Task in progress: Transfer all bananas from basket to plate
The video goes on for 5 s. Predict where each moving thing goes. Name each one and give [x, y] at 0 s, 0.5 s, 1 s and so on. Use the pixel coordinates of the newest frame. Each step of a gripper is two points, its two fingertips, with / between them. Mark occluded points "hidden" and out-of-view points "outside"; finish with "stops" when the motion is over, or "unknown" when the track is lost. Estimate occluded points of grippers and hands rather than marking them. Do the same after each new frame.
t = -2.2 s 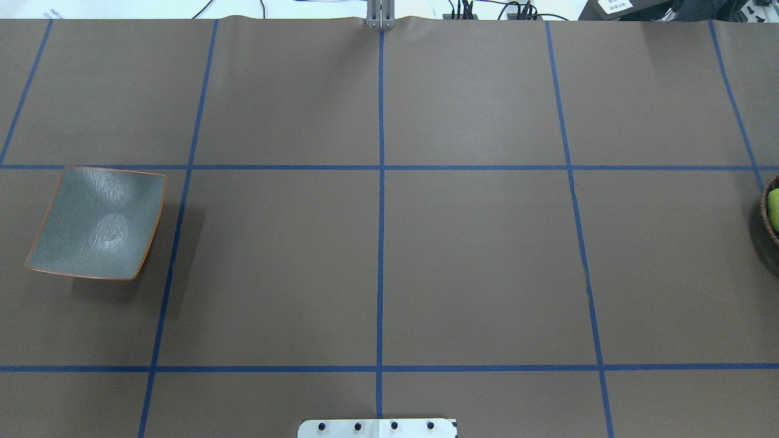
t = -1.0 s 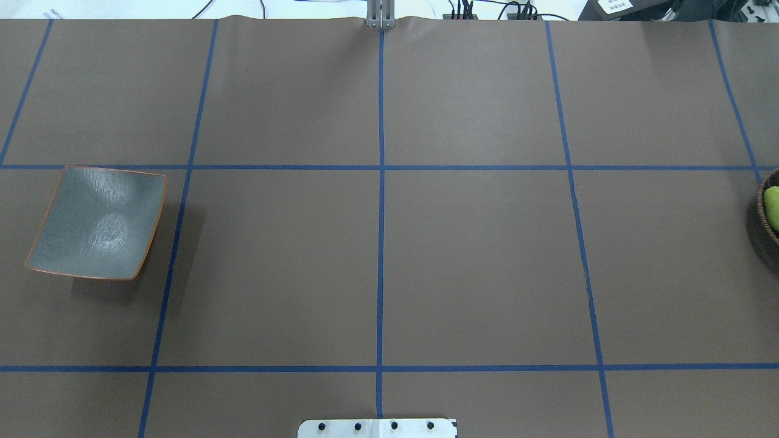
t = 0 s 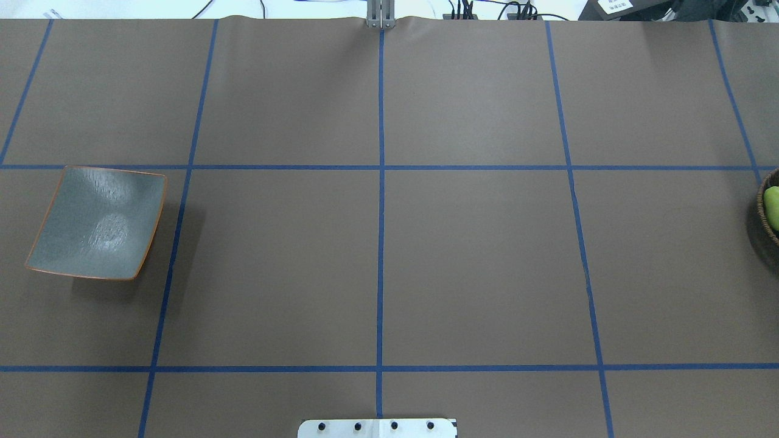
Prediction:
yellow banana: hidden hidden hidden hidden [756, 85] [668, 81] [573, 77] [485, 72] [438, 73] [403, 83] [382, 108]
robot's left gripper: outside outside outside outside outside outside outside [58, 71]/[86, 77] [219, 83]/[250, 77] [318, 138]/[353, 136] [338, 149]/[374, 150]
robot's right gripper: outside outside outside outside [748, 62]/[767, 58] [630, 47]/[652, 51] [531, 42]/[552, 51] [481, 29]/[502, 42] [436, 25]/[458, 41] [401, 35]/[424, 51] [377, 61]/[401, 76]

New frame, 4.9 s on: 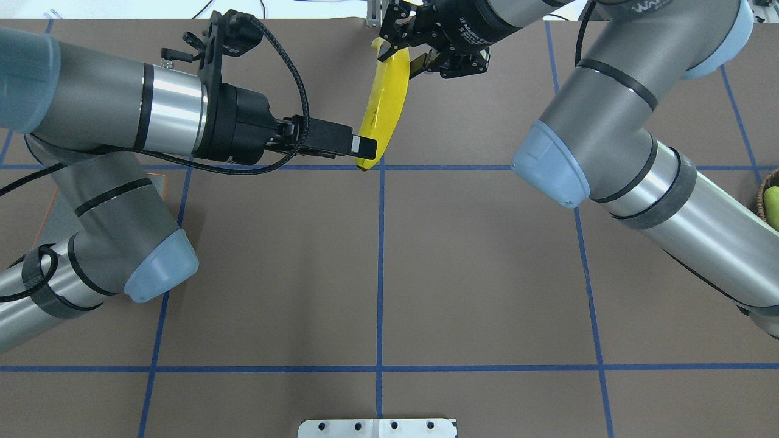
yellow banana: [385, 106] [373, 117] [366, 126] [363, 130] [360, 132] [352, 135] [320, 149] [234, 185] [160, 209] [101, 221] [90, 218]
robot's left gripper: [337, 149]/[373, 150] [340, 145]/[376, 145] [341, 141]/[378, 141] [351, 149]/[386, 150] [368, 154]/[389, 155] [368, 157]/[383, 158] [333, 173]/[346, 174] [239, 210]/[251, 210] [155, 239]/[169, 238] [104, 239]/[119, 239] [85, 236]/[102, 237]
robot's right gripper: [381, 58]/[405, 73] [368, 70]/[393, 84] [361, 77]/[386, 91] [357, 79]/[383, 94] [355, 80]/[381, 94] [349, 66]/[402, 93] [411, 51]/[465, 75] [526, 70]/[574, 78] [626, 77]/[673, 72] [723, 84]/[767, 71] outside

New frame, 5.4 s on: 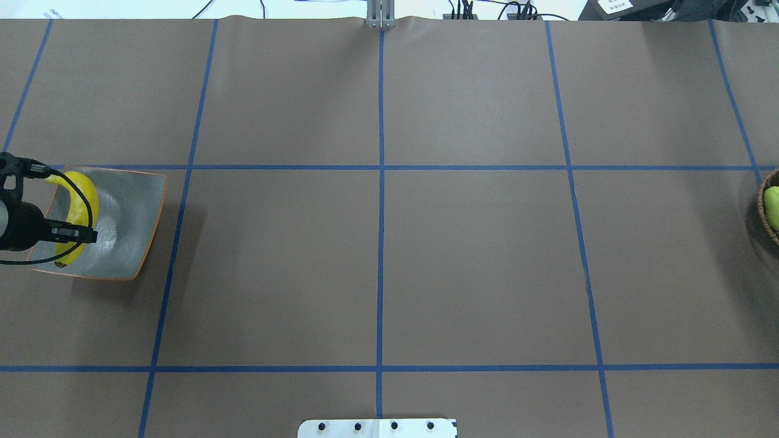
yellow banana: [79, 215] [99, 215] stops
robot's left gripper: [75, 233]/[94, 236] [49, 210]/[94, 222] [34, 177]/[75, 189] [34, 171]/[75, 183] [32, 170]/[73, 183] [30, 171]/[71, 183] [31, 170]/[72, 182] [33, 169]/[73, 181] stops

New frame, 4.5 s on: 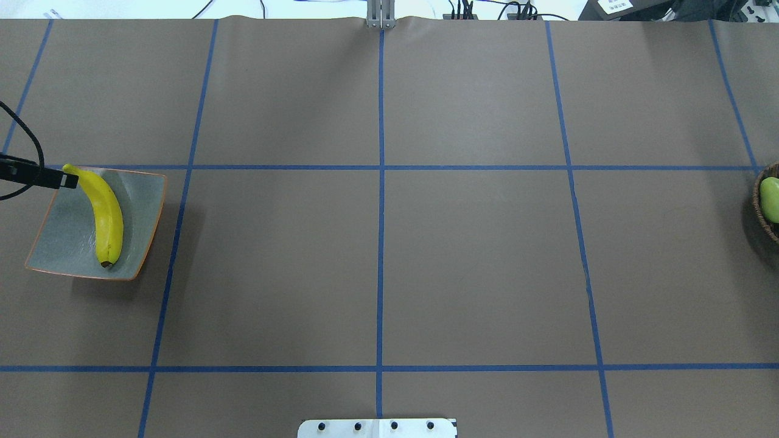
yellow banana: hidden hidden [710, 69] [575, 74] [480, 91] [405, 114] [370, 124] [349, 129] [349, 128] [349, 129] [321, 140]
robot's left gripper: [34, 170]/[75, 182] [38, 168]/[78, 180] [79, 135]/[120, 137] [181, 106]/[220, 99] [275, 127]/[315, 124] [306, 141]/[346, 139] [317, 146]/[357, 145] [320, 147]/[361, 144] [335, 150]/[364, 148] [347, 155]/[365, 155] [326, 166]/[344, 165]
robot's right gripper: outside outside [678, 44]/[698, 46] [554, 47]/[575, 55] [467, 60]/[489, 73] [395, 75]/[419, 89] [354, 92]/[378, 107] [342, 87]/[368, 103] [340, 87]/[366, 102] [338, 76]/[373, 97] [357, 58]/[412, 90]

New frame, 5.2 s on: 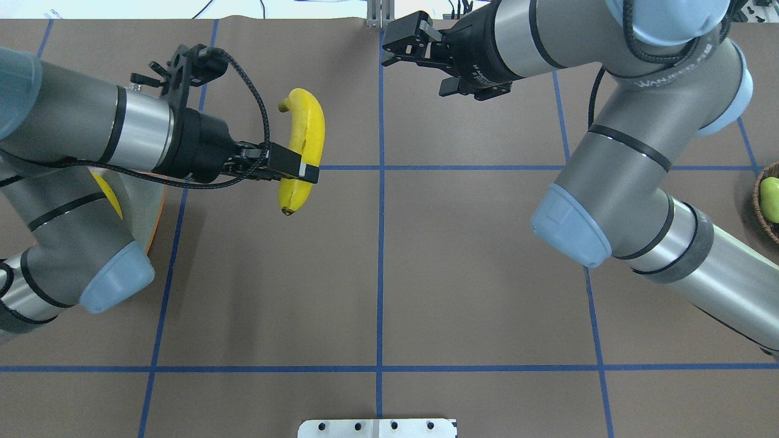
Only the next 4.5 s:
yellow banana: [105, 214] [105, 214] [105, 214] [106, 218] [109, 218] [123, 217] [113, 224] stops
yellow banana: [302, 148] [225, 157] [136, 178] [88, 206] [98, 209] [97, 218] [89, 223] stops
robot's left gripper: [301, 175]/[317, 175] [209, 184]/[224, 182] [128, 203]/[144, 203] [86, 228]/[104, 229] [102, 230]/[121, 233] [102, 229]/[131, 234] [103, 217]/[146, 226] [119, 203]/[161, 213] [128, 195]/[170, 205] [129, 194]/[170, 204]
robot's right gripper: [388, 61]/[440, 88] [496, 66]/[545, 79] [595, 69]/[644, 68] [665, 67]/[711, 59] [672, 65]/[718, 57] [675, 64]/[721, 56] [732, 68]/[776, 55] outside outside outside

